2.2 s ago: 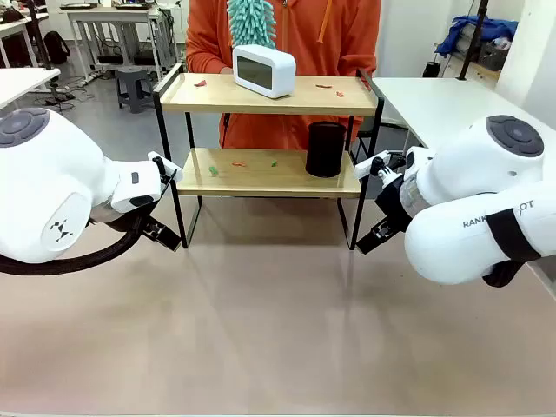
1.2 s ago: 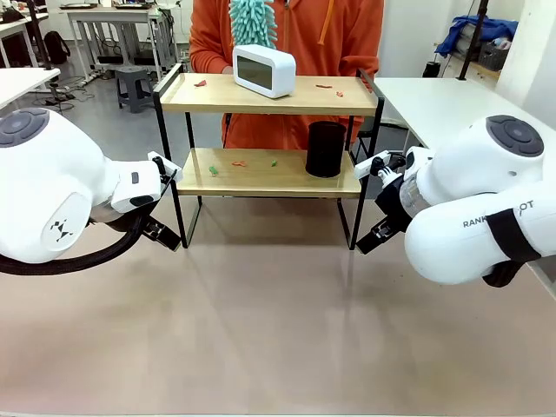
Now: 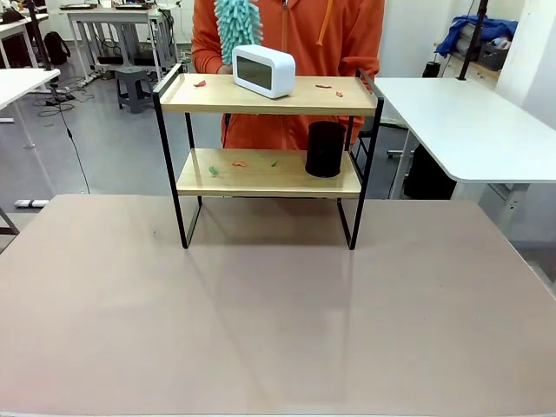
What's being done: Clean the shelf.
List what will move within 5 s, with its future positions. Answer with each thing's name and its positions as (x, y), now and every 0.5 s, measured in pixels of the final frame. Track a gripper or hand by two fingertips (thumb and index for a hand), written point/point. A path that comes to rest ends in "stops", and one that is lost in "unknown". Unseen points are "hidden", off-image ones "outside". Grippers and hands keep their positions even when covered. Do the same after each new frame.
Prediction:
turquoise microfiber duster: (237, 15) (167, 39) (109, 64) (102, 88) (110, 90) (112, 89) (113, 89) (112, 88) stops
hand on the left: (233, 66)/(243, 75) (197, 62)/(201, 74) (163, 59)/(162, 74) (144, 63)/(141, 80) (148, 63)/(145, 82) (149, 62)/(146, 81) (149, 62)/(146, 81) (147, 61)/(144, 81) (145, 61)/(142, 80) (143, 61)/(140, 80) (139, 70)/(139, 92)
robot's left gripper: outside outside outside outside outside (26, 79)/(33, 129) (39, 82)/(50, 135) (69, 56)/(85, 111) (86, 64)/(97, 115) (100, 88)/(101, 98) (101, 88)/(103, 99)

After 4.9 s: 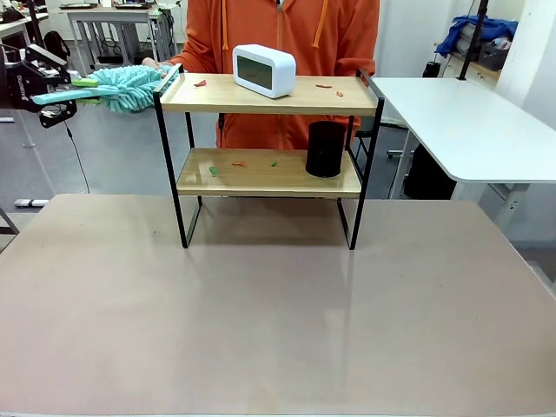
turquoise microfiber duster: (108, 89) (109, 87) (74, 76) (23, 162) (16, 180) (12, 179) (12, 179) (12, 178) (7, 82) (17, 39) (18, 30)
white digital clock: (264, 71) (264, 71) (264, 71) (264, 71) (264, 71) (264, 71) (281, 51) (309, 17) (295, 12) (290, 12) (290, 9)
hand on the left: (143, 61)/(140, 80) (120, 108)/(136, 138) (205, 162)/(200, 172) (191, 170)/(187, 181) (195, 168)/(191, 180) (221, 159)/(216, 171) (239, 154)/(233, 166) (244, 153)/(239, 165) (230, 159)/(225, 171) (225, 163)/(220, 175) (225, 163)/(220, 175)
hand on the right: outside outside outside outside (283, 60)/(271, 68) (276, 54)/(256, 59) (291, 37)/(269, 36) (324, 17)/(307, 5) (307, 20)/(289, 7) (301, 26)/(283, 11) (302, 21)/(285, 6)
robot's left gripper: (101, 91)/(102, 95) (102, 94)/(103, 100) (47, 90)/(48, 97) outside outside outside outside outside outside outside outside

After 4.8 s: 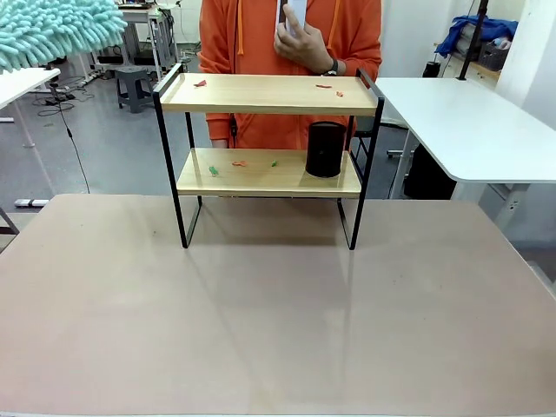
turquoise microfiber duster: (10, 39) (30, 16) (126, 45) (164, 64) (206, 73) (250, 76) (262, 83) (254, 88) (203, 63) (152, 39) (60, 83)
white digital clock: (291, 9) (289, 10) (297, 9) (317, 7) (329, 7) (337, 9) (338, 10) (341, 11) (339, 11) (337, 10) (304, 28)
red paper scrap: (200, 83) (200, 83) (200, 83) hidden hidden (301, 99) (320, 105) (333, 184) stops
thin red paper scrap: (323, 86) (323, 86) (323, 86) (323, 86) (326, 86) (332, 87) (357, 96) hidden hidden (337, 280) (337, 280)
small salmon paper scrap: (340, 94) (340, 94) (340, 94) (340, 94) (340, 94) (340, 94) (356, 100) hidden hidden (348, 251) (348, 251)
hand on the left: (226, 163)/(221, 175) (224, 163)/(219, 175) (228, 162)/(223, 174) (241, 158)/(236, 170) (249, 156)/(244, 168) (254, 155)/(248, 167) (255, 155)/(250, 167) (257, 155)/(252, 168) (257, 155)/(252, 168) (256, 155)/(251, 168) (251, 155)/(246, 167)
hand on the right: (302, 21)/(285, 6) (301, 21)/(284, 6) (309, 16)/(291, 1) (330, 13)/(314, 0) (343, 12)/(327, 0) (350, 12)/(334, 0) (351, 13)/(335, 0) (354, 15)/(338, 0) (352, 15)/(336, 0) (350, 15)/(334, 0) (319, 15)/(303, 11)
robot's left gripper: outside (10, 16)/(6, 22) (123, 60)/(118, 64) (160, 86)/(154, 89) (206, 90)/(201, 93) (239, 90)/(233, 93) (246, 96)/(241, 99) (221, 99)/(218, 102) (174, 75)/(172, 79) (91, 52)/(91, 58) outside

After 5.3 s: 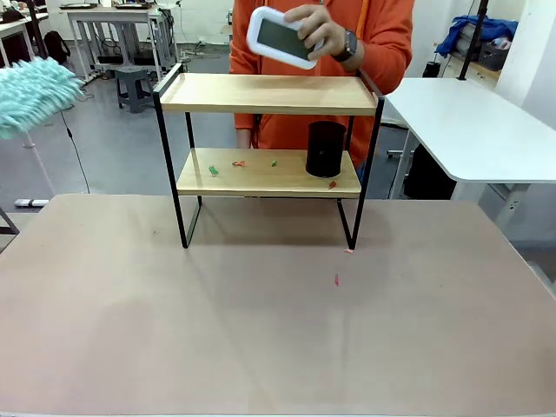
turquoise microfiber duster: (4, 109) (2, 104) (2, 104) (4, 110) (6, 116) (25, 158) (48, 208) (83, 197) (119, 186) (151, 177) (168, 178)
white digital clock: (285, 38) (268, 69) stops
black cylindrical pen holder: (325, 149) (325, 149) (325, 149) (317, 89) (308, 29) (302, 23) (296, 30) (308, 24) (320, 17) (331, 11) (336, 11)
hand on the left: (248, 155)/(243, 167) (246, 155)/(241, 168) (239, 157)/(234, 169) (235, 159)/(230, 171) (232, 160)/(227, 173) outside outside outside outside (248, 159)/(243, 172) (253, 157)/(248, 170)
hand on the right: (300, 15)/(285, 17) (266, 40)/(281, 16) (300, 126)/(317, 122) (305, 72)/(316, 69) (310, 18)/(315, 16) (306, 14)/(309, 12) (300, 22)/(301, 20) (312, 15)/(315, 13) (325, 9)/(329, 6) (335, 3)/(340, 1) (340, 3)/(345, 1)
robot's left gripper: outside outside outside outside outside outside outside (68, 198)/(65, 202) (83, 195)/(80, 199) (140, 197)/(136, 200) (166, 194)/(162, 196)

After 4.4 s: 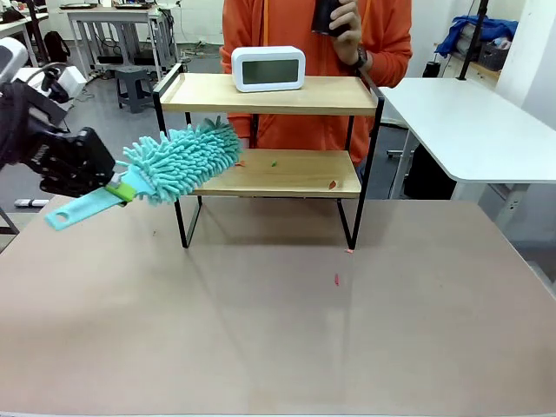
turquoise microfiber duster: (148, 176) (164, 178) (181, 179) (198, 181) (225, 186) (242, 193) (221, 201) (199, 209) (150, 189) (58, 126) (3, 89)
black cylindrical pen holder: (330, 11) (335, 11) (340, 11) (345, 11) (345, 12) (345, 12) (344, 13) (342, 14) (339, 16) (334, 18) (318, 52)
red paper scrap: (333, 184) (333, 184) (333, 184) (333, 184) (333, 184) (333, 189) (335, 211) (337, 233) (338, 247) stops
orange paper scrap: (239, 163) (239, 163) (240, 163) (241, 163) (273, 171) (303, 183) (318, 211) (334, 240) (343, 257) stops
small green paper scrap: (274, 163) (274, 163) (274, 163) (274, 163) hidden hidden hidden hidden (328, 273) stops
hand on the left: (247, 160)/(242, 172) (252, 158)/(247, 170) (258, 156)/(253, 168) (263, 154)/(258, 166) (263, 154)/(258, 166) (262, 154)/(257, 166) (261, 154)/(256, 166) (260, 154)/(255, 166) stops
hand on the right: (334, 3)/(340, 1) (339, 3)/(344, 1) (343, 3)/(348, 1) (347, 3)/(352, 1) (348, 3)/(353, 1) (349, 4)/(354, 1) (347, 5)/(352, 3) (346, 6)/(350, 4) (342, 8)/(347, 6) (336, 10)/(340, 8) (317, 47)/(316, 49)
robot's left gripper: (133, 199)/(129, 202) (161, 194)/(156, 196) (177, 206)/(172, 208) (188, 213)/(183, 214) (217, 214)/(212, 215) (237, 225)/(232, 226) (239, 254)/(235, 255) (197, 245)/(194, 246) (44, 223)/(45, 225) outside outside

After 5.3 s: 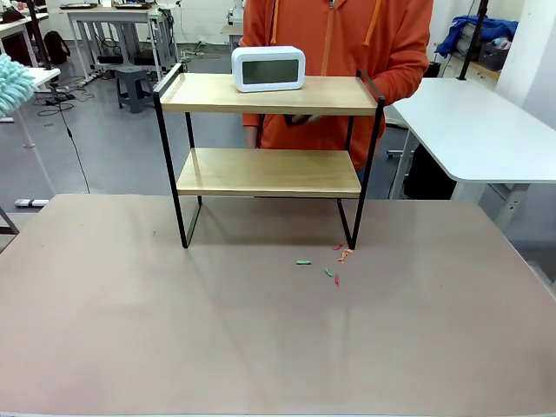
turquoise microfiber duster: (4, 89) (4, 89) (6, 82) (10, 59) (14, 44) (15, 46) (17, 49) (35, 89) (76, 158) (154, 202) (163, 178)
black cylindrical pen holder: (300, 102) (277, 139) (289, 142) (299, 144) stops
hand on the left: (256, 152)/(251, 164) (257, 151)/(252, 163) (256, 152)/(251, 164) (255, 152)/(250, 164) (259, 152)/(254, 165) (264, 153)/(259, 165) (269, 153)/(264, 166) (272, 153)/(267, 165) (271, 152)/(266, 164) (265, 151)/(260, 164) (248, 153)/(242, 165)
hand on the right: (294, 101)/(287, 109) (288, 123)/(280, 141) (300, 122)/(301, 151) (310, 119)/(320, 144) (324, 135)/(334, 147) (340, 157)/(349, 169) (357, 179)/(365, 192) (367, 191)/(373, 204) (366, 188)/(371, 202) (366, 187)/(371, 201) outside
robot's left gripper: outside outside outside outside outside outside outside outside outside (26, 196)/(32, 203) (49, 178)/(54, 185)
robot's right gripper: outside outside outside outside (471, 134)/(479, 95) (454, 130)/(460, 88) (445, 132)/(450, 90) (371, 131)/(369, 88) (364, 148)/(364, 106) (336, 177)/(334, 139) (301, 197)/(299, 157)

